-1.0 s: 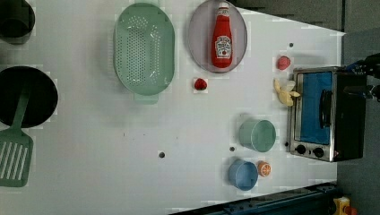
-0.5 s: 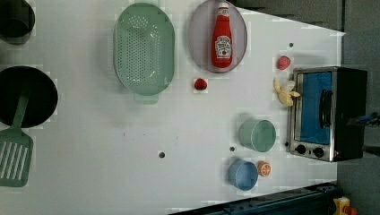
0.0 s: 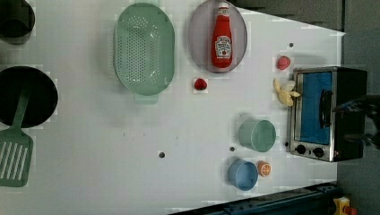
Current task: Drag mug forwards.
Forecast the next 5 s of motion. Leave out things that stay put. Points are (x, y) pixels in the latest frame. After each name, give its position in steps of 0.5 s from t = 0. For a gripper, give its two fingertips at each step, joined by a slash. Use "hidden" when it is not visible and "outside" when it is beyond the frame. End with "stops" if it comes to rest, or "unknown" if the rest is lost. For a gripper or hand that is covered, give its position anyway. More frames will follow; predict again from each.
green mug: (258, 135) (258, 135) (258, 135) (258, 135) (258, 137) (258, 123) (260, 109) (265, 90) (267, 75) (267, 70) (267, 68)
black robot gripper: (332, 110)/(344, 137) (282, 109)/(294, 134) (270, 110)/(275, 134) (259, 115)/(262, 135) (251, 120)/(256, 127) (254, 105)/(257, 111) (257, 91)/(259, 96) (260, 72)/(263, 78) (264, 56)/(266, 62) (261, 50)/(264, 59) (266, 47)/(269, 63)

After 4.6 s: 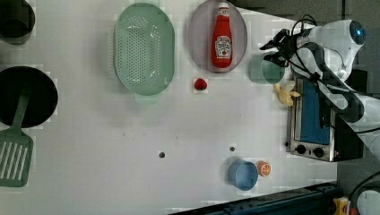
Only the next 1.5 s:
black robot gripper: (259, 49)/(264, 58) (268, 46)/(271, 65) (278, 44)/(284, 72) (293, 47)/(309, 79)

